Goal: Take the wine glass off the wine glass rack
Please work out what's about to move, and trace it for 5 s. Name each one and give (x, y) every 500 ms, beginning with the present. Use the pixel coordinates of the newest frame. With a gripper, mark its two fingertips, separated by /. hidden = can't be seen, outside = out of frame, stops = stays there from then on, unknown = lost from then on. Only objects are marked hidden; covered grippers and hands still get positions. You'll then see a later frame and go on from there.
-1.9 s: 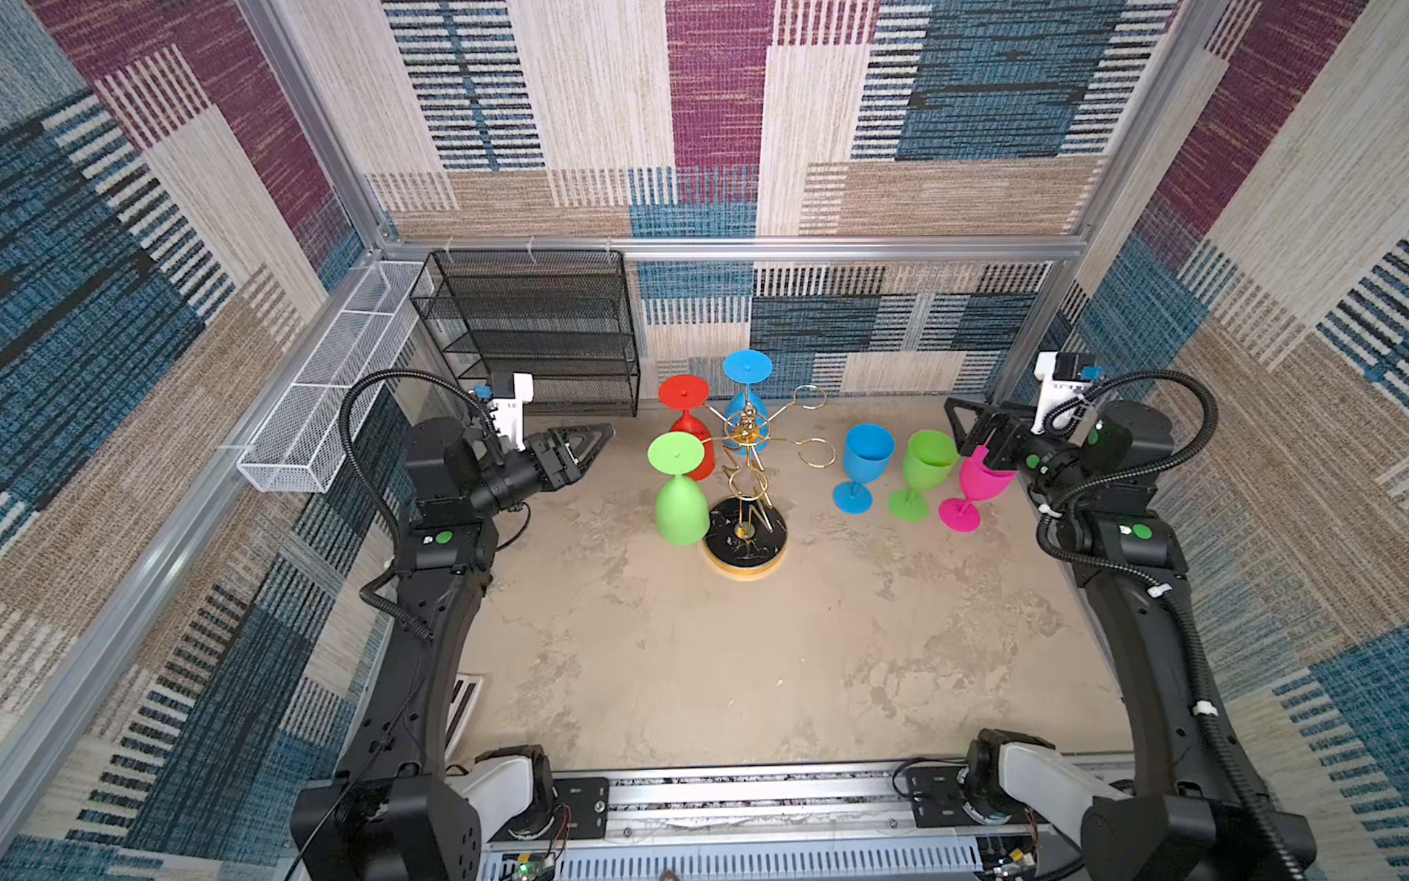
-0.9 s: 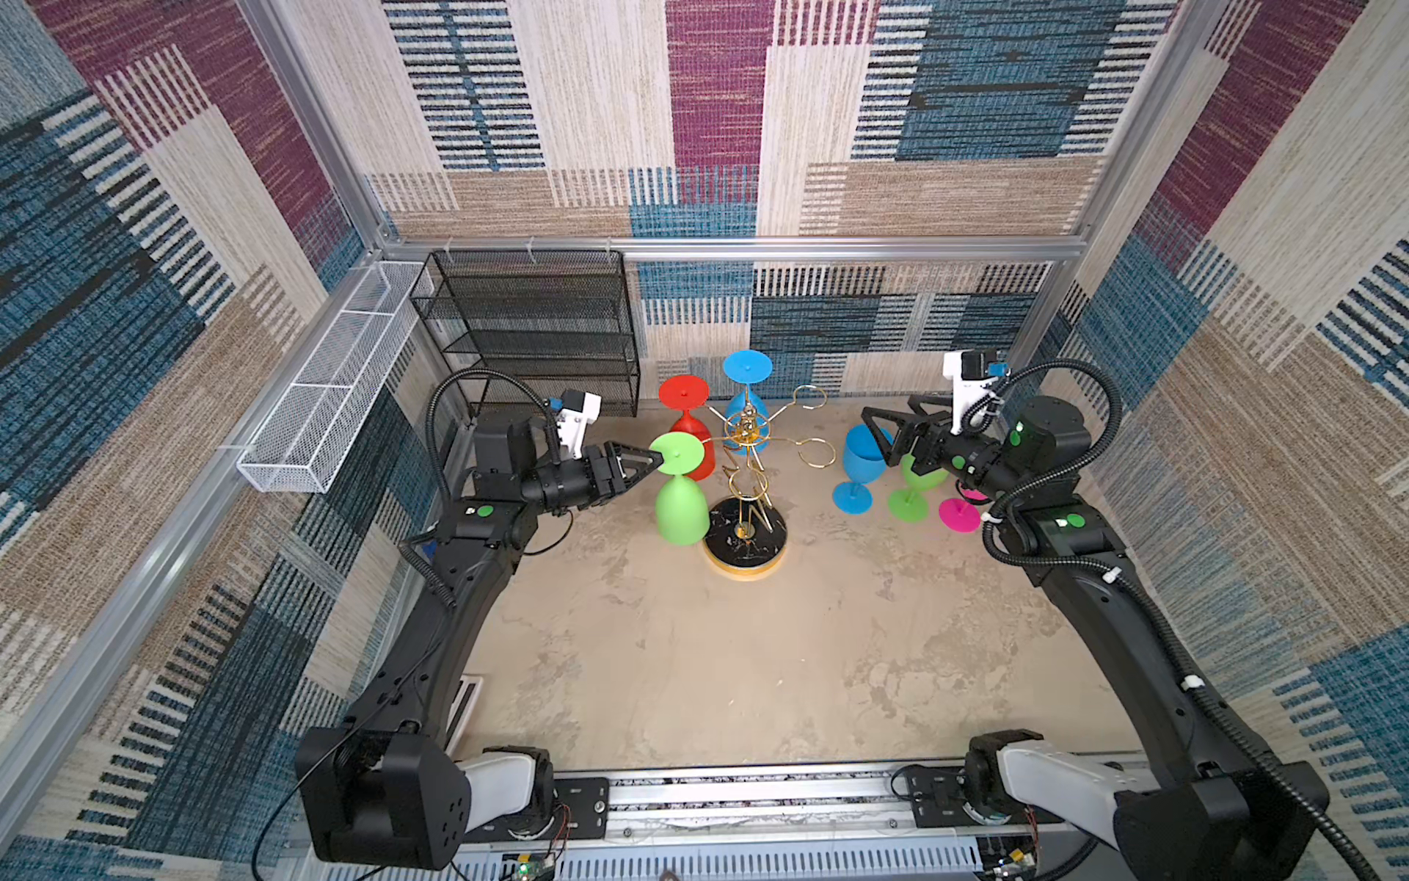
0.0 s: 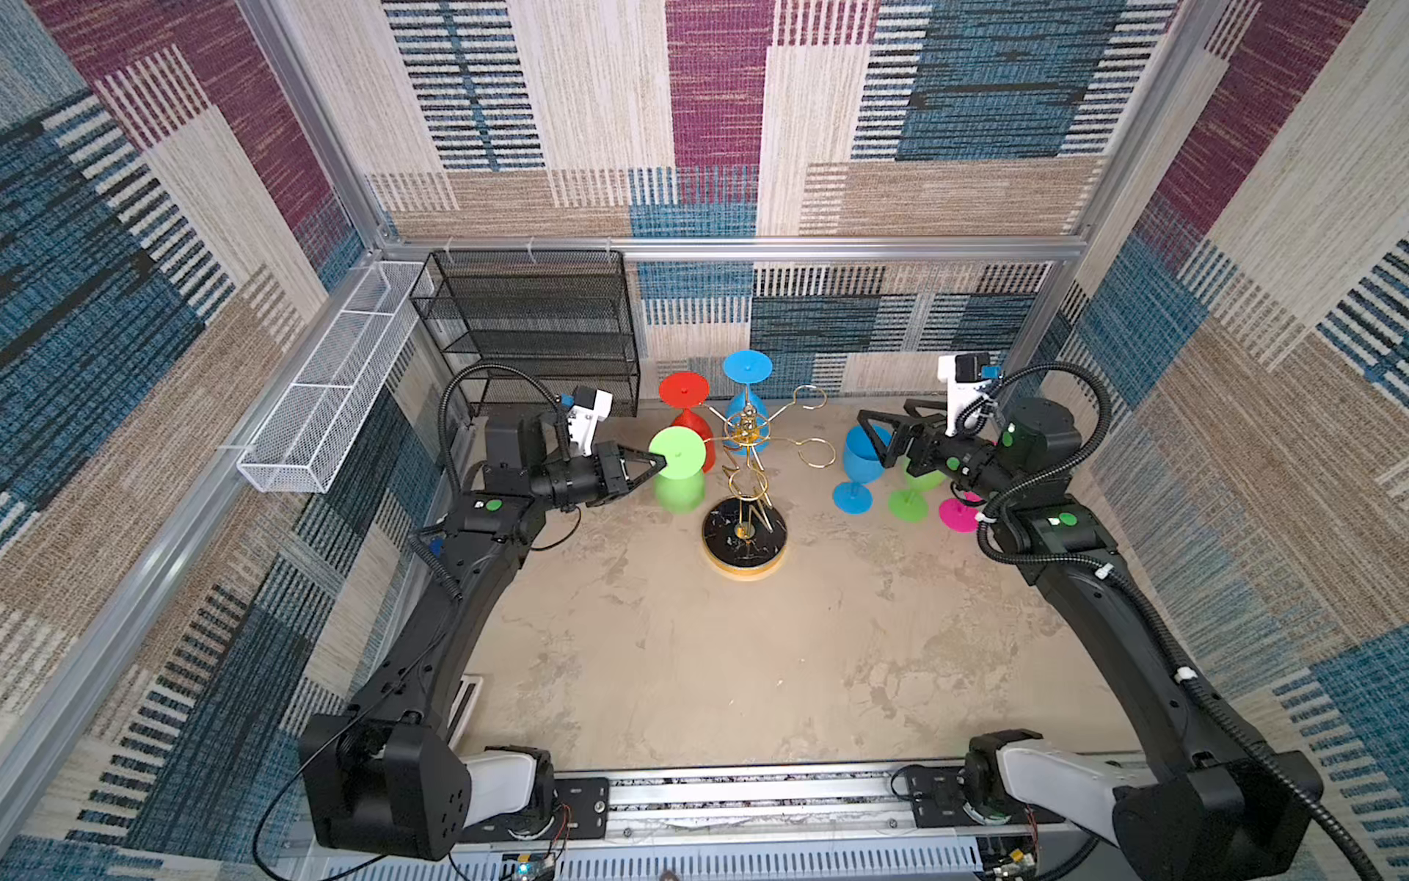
green wine glass: (678, 469) (670, 463) (669, 460) (669, 461) (676, 464) (684, 462) (685, 455) (685, 448) (681, 442) (668, 442) (640, 444)
robot's left gripper: (662, 463)/(665, 461) (659, 461)/(661, 460) (658, 454)/(658, 454) (658, 456)/(659, 455) (670, 451)/(670, 450) (677, 446)/(677, 445) (681, 440)/(681, 439) (681, 433)/(681, 432) (679, 422)/(680, 421) (667, 424)/(668, 424) (639, 430)/(640, 430)

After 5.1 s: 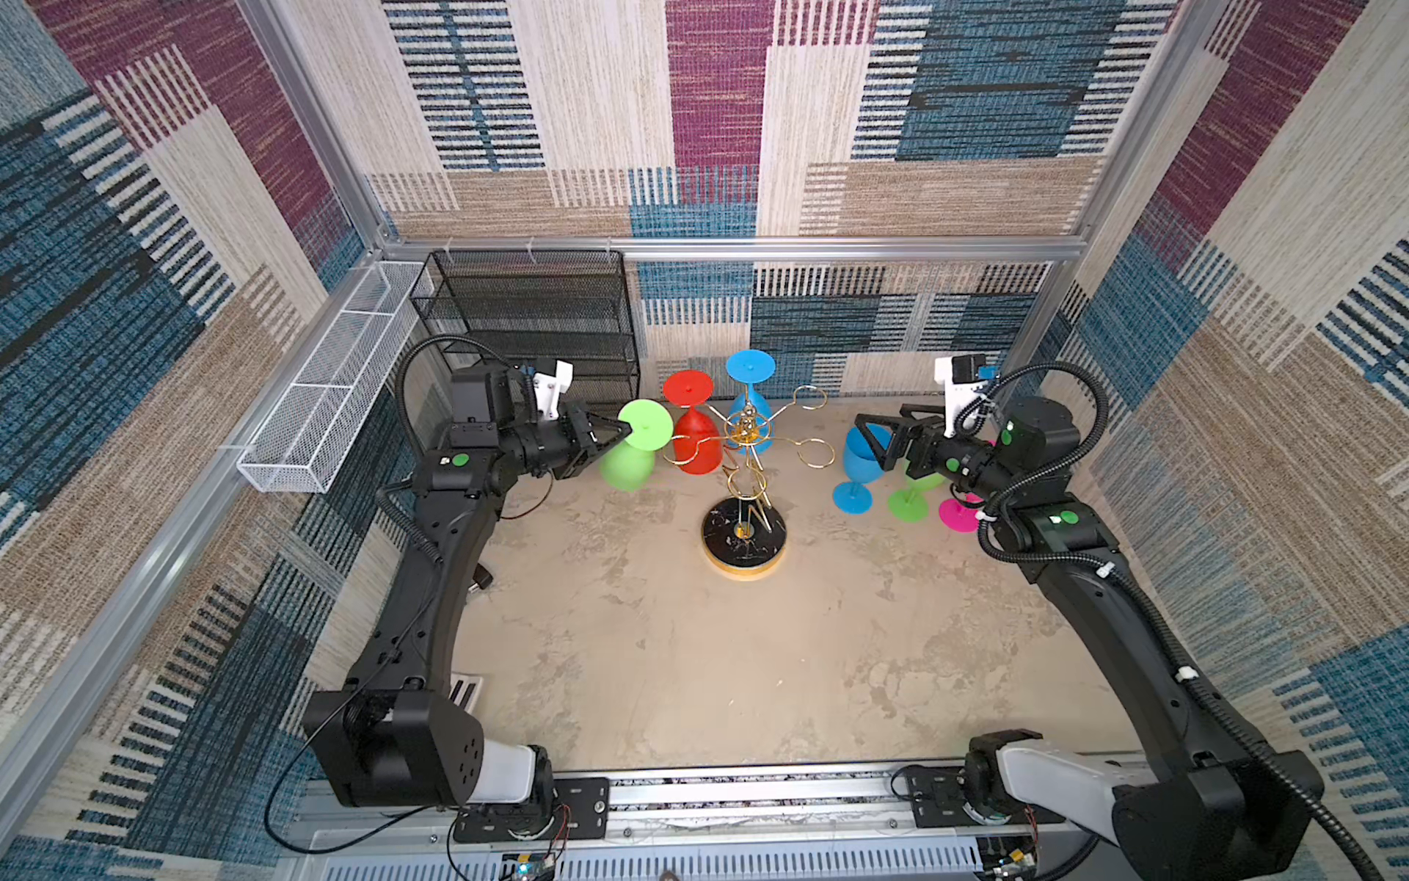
green wine glass: (634, 445) (592, 384) (598, 339) (678, 339) (697, 346) (704, 346) (704, 344) (706, 344) (717, 344) (759, 338) (764, 367)
robot's left gripper: (629, 429)/(630, 428) (566, 386)/(566, 386) (566, 336)/(566, 336) (642, 330)/(642, 329) (664, 336)/(664, 336) (669, 337)/(669, 336) (669, 333)/(669, 333) (670, 333)/(670, 332) (672, 337)/(670, 329) (666, 339)/(667, 332) (660, 345)/(674, 356)
robot's right gripper: (857, 419)/(900, 409) (863, 410)/(907, 396) (822, 409)/(865, 378) (752, 401)/(795, 345) (703, 397)/(743, 336) (686, 380)/(726, 322) (682, 377)/(723, 323) (685, 378)/(715, 336) (694, 384)/(725, 343) (731, 373)/(767, 337) (746, 416)/(782, 387)

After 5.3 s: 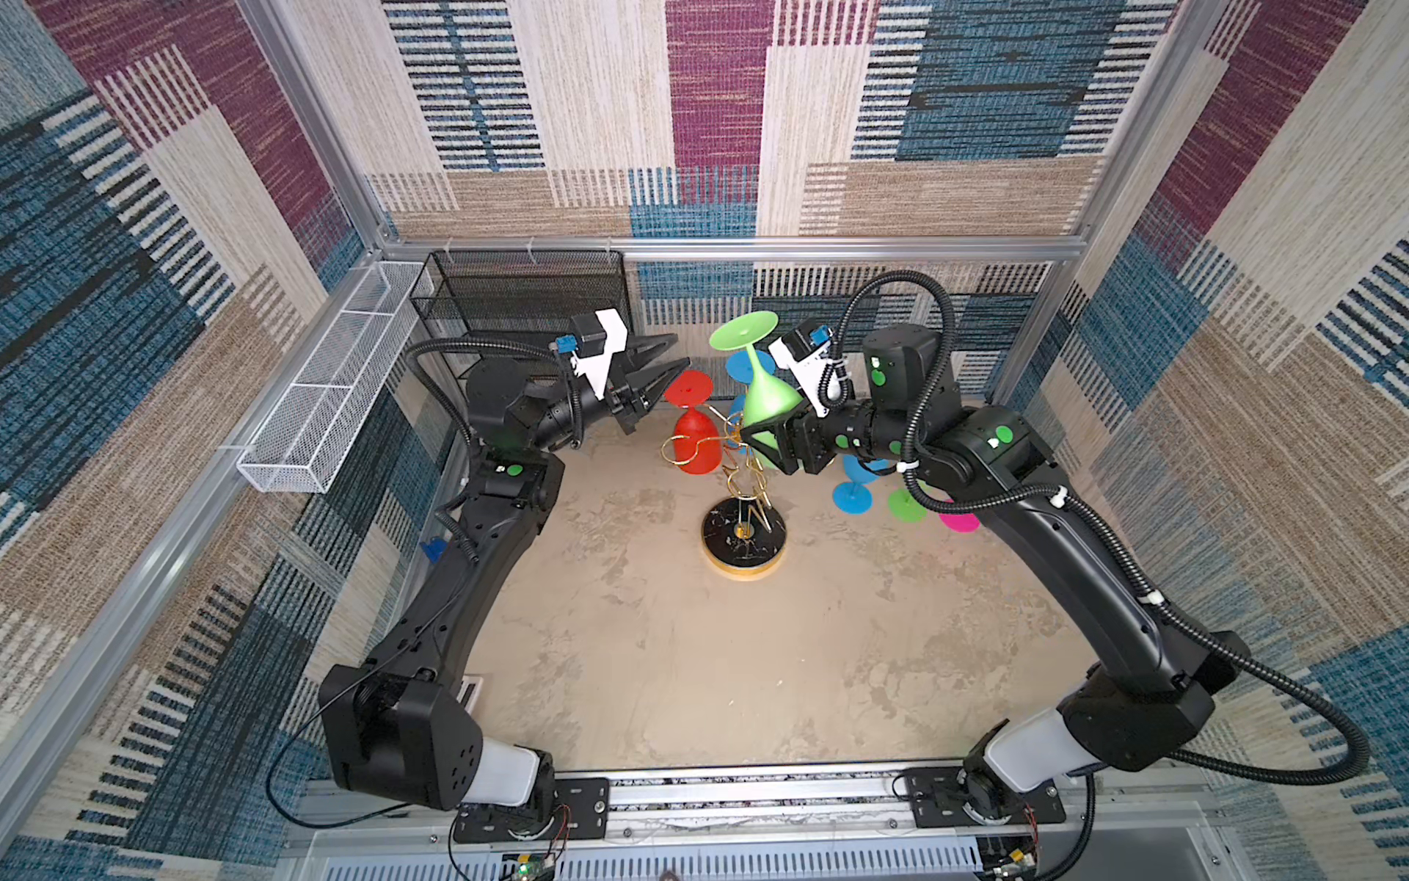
green wine glass: (762, 388) (747, 421) (743, 433) (742, 438) (745, 435) (747, 422) (744, 411) (742, 405) (742, 401) (828, 354) (853, 408)
robot's left gripper: (675, 338)/(687, 359) (695, 358)/(701, 385) (704, 365)/(710, 393) (708, 372)/(710, 380) (706, 376)/(707, 378) (689, 361)/(690, 363) (671, 365)/(672, 366) (670, 368)/(671, 369) (670, 369)/(671, 370) (643, 366)/(664, 375) (579, 390)/(606, 395)
robot's right gripper: (743, 434)/(776, 407) (731, 461)/(761, 437) (725, 470)/(752, 447) (722, 473)/(748, 451) (720, 475)/(750, 448) (779, 434)/(812, 406) (817, 428)/(843, 411) (789, 416)/(807, 407) (781, 409)/(783, 408) (861, 365)/(864, 365) (958, 378)/(961, 378)

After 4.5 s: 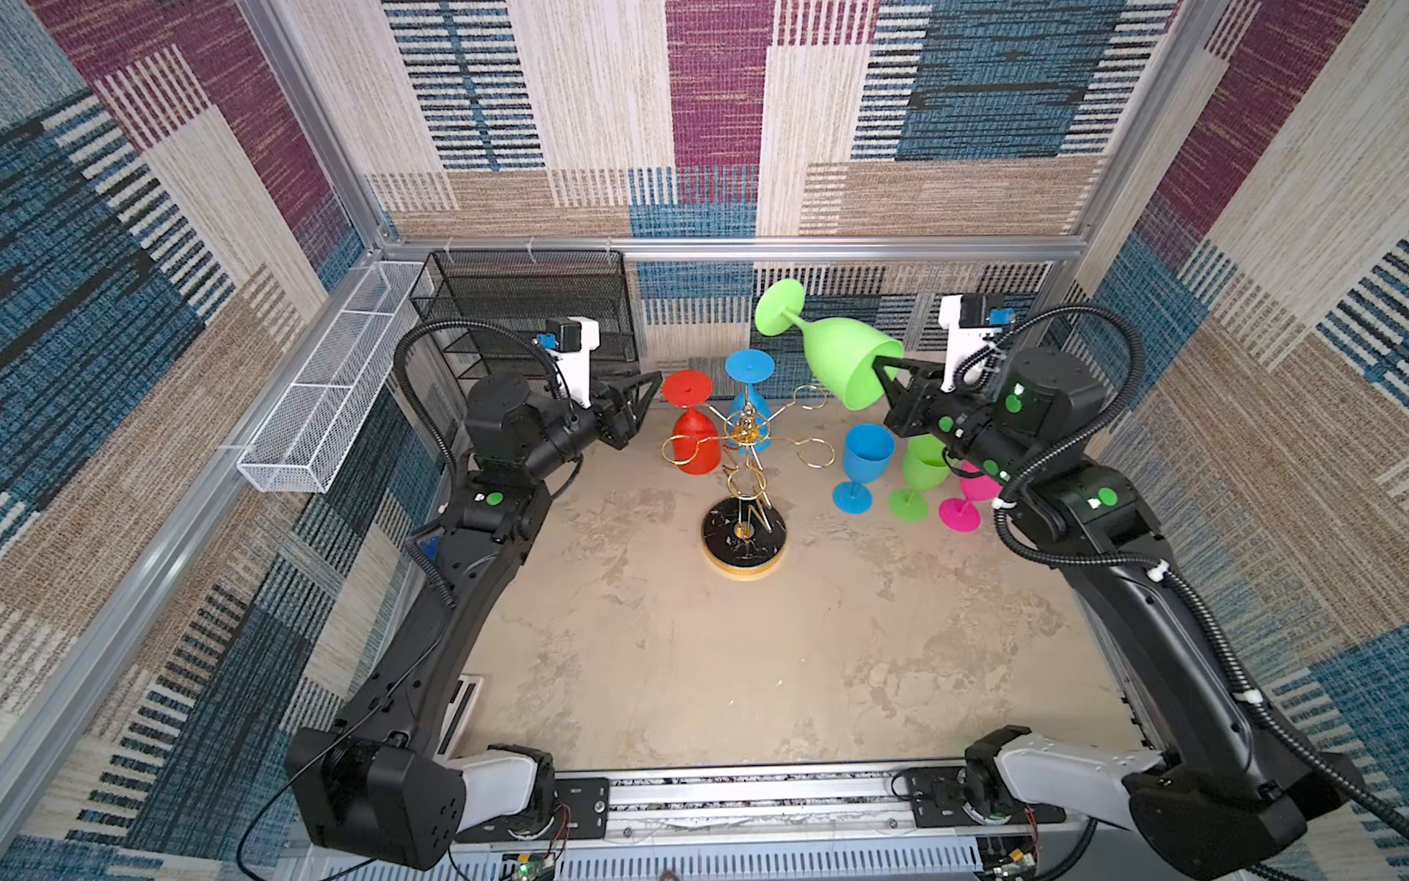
green wine glass: (834, 350) (855, 412) (875, 474) (879, 521) (860, 540) (849, 540) (846, 530) stops
robot's left gripper: (638, 367)/(660, 375) (578, 392)/(605, 397) (568, 412)/(599, 418) (561, 418)/(592, 424) (555, 424)/(586, 430) (553, 425)/(584, 431) (551, 427)/(583, 431) (563, 403)/(588, 400) (618, 395)/(631, 386) (651, 393)/(667, 384) (668, 395)/(680, 388)
robot's right gripper: (872, 363)/(875, 362) (957, 384)/(961, 384) (950, 482)/(954, 482) (911, 527)/(915, 527) (886, 539)/(889, 539) (877, 538)/(883, 537) (856, 505)/(891, 502) (853, 455)/(908, 453) (845, 434)/(898, 431) stops

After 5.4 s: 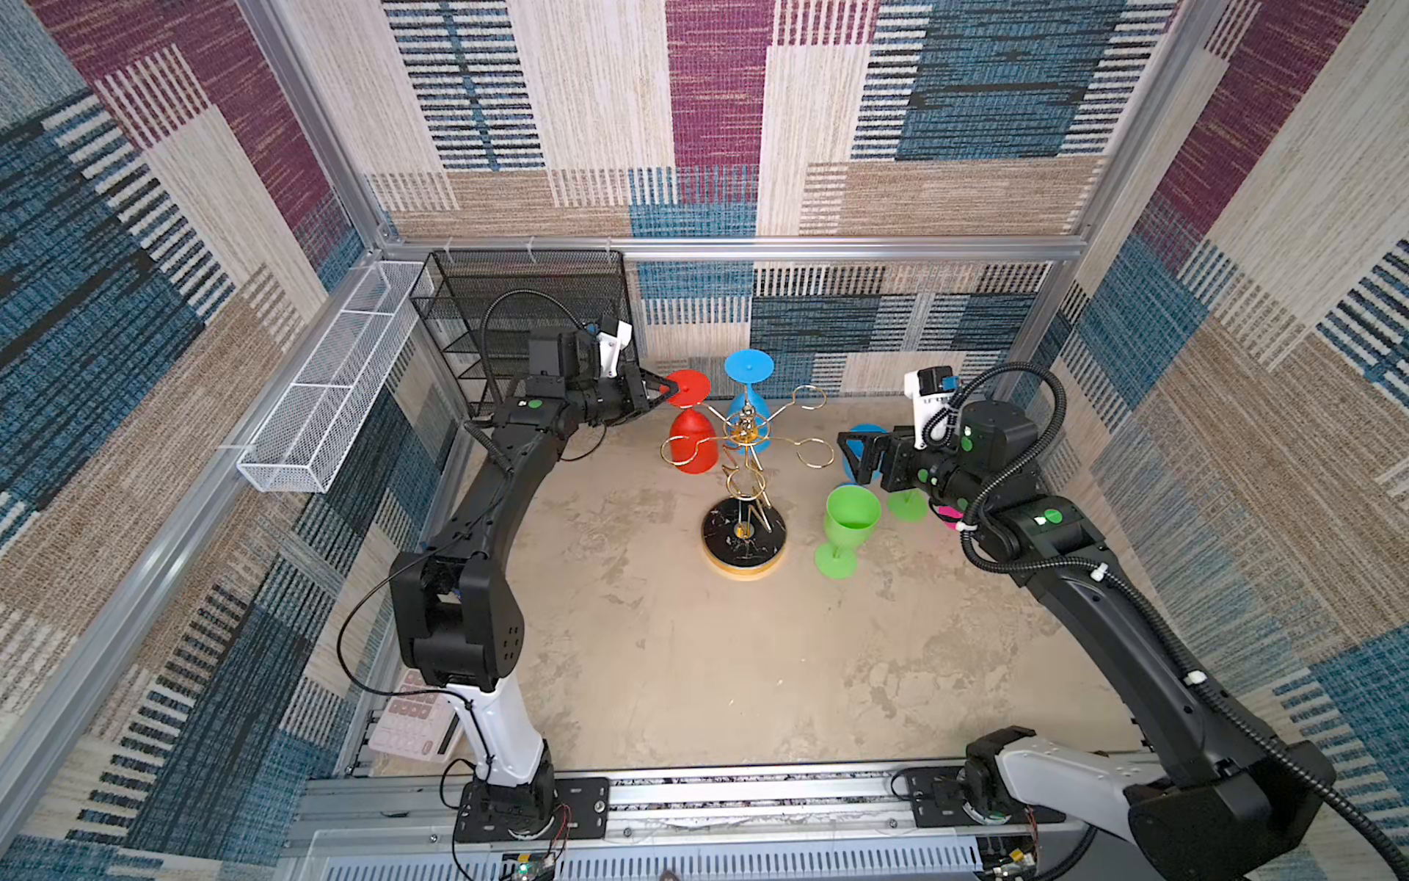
red wine glass: (691, 425) (679, 409) (674, 399) (675, 399) (682, 401) (691, 408) (702, 409) (702, 399) (667, 385) (619, 344) (643, 319)
robot's left gripper: (671, 390)/(677, 387) (672, 383)/(675, 382) (673, 380)/(674, 379) (671, 377)/(672, 377) (674, 381)/(674, 380) (683, 388)/(683, 387) (695, 390)/(695, 390) (695, 376)/(695, 375) (658, 364)/(659, 363) (599, 324)/(599, 323) (605, 291)/(605, 290)
robot's right gripper: (840, 437)/(893, 431) (841, 438)/(893, 433) (842, 440)/(894, 435) (844, 440)/(896, 435) (845, 440)/(898, 434) (845, 440)/(898, 434) (845, 440)/(898, 434) (846, 442)/(899, 436) (848, 442)/(901, 435) (845, 435)/(899, 424) (823, 401)/(873, 371)

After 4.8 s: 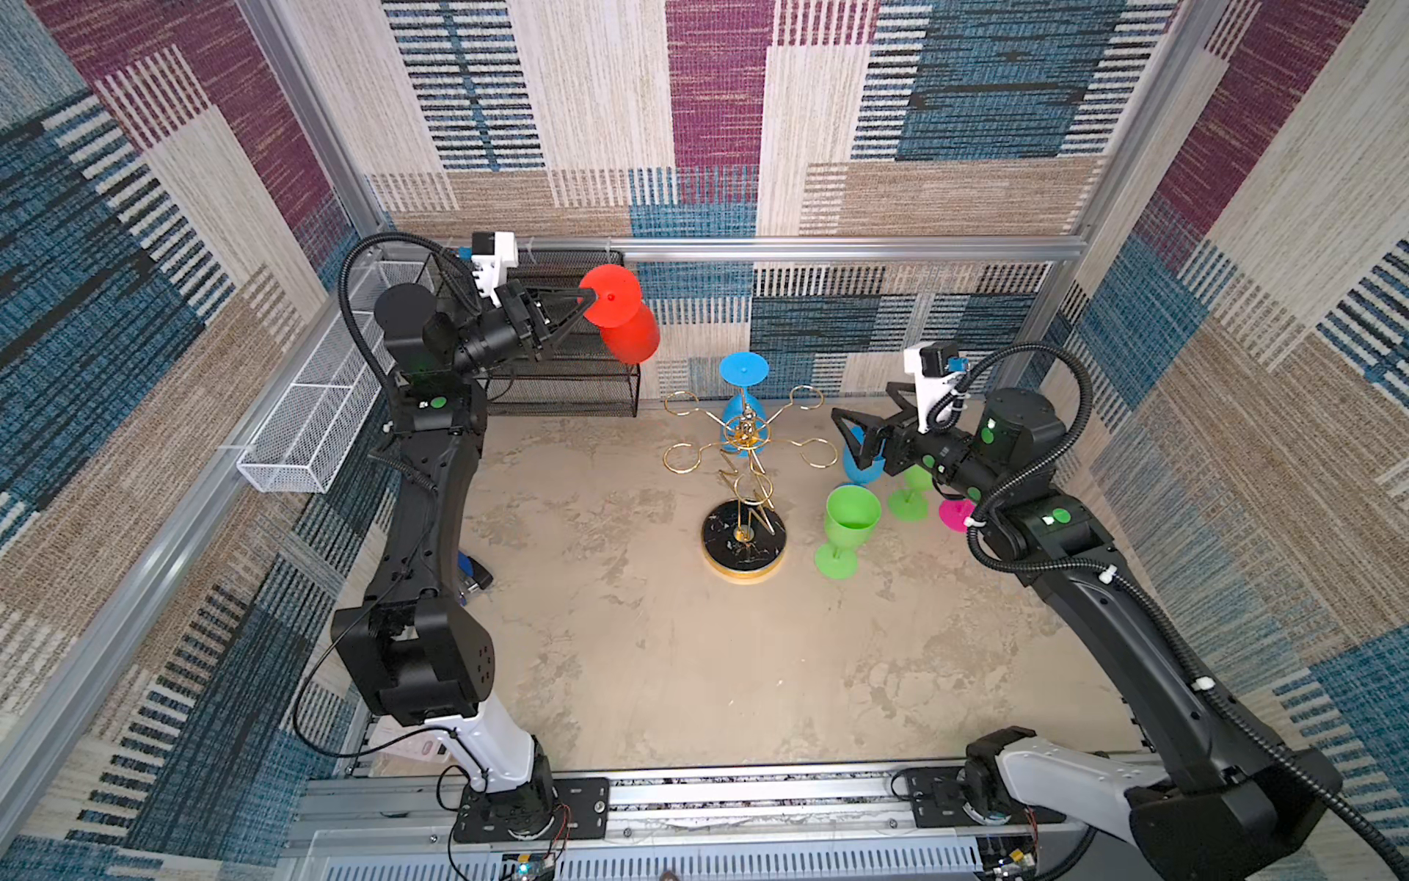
red wine glass: (623, 315) (684, 327) (716, 338) (733, 349) (735, 348) (743, 338) (781, 334) (800, 387) (785, 418) (770, 434) (769, 438)
robot's left gripper: (595, 296)/(595, 295) (654, 303)/(654, 302) (690, 325)/(689, 324) (703, 332)/(703, 331) (705, 327)/(704, 326) (705, 324)/(703, 320) (698, 330)/(698, 328) (700, 365)/(711, 383) (715, 370)/(722, 397) (718, 373)/(724, 398) (731, 370)/(736, 393)
robot's right gripper: (834, 412)/(886, 388) (778, 398)/(824, 352) (748, 389)/(792, 335) (717, 386)/(757, 330) (714, 387)/(746, 341) (718, 380)/(748, 341) (755, 381)/(791, 351) (776, 437)/(810, 412) (763, 472)/(792, 449) (748, 474)/(774, 454) (746, 476)/(772, 456)

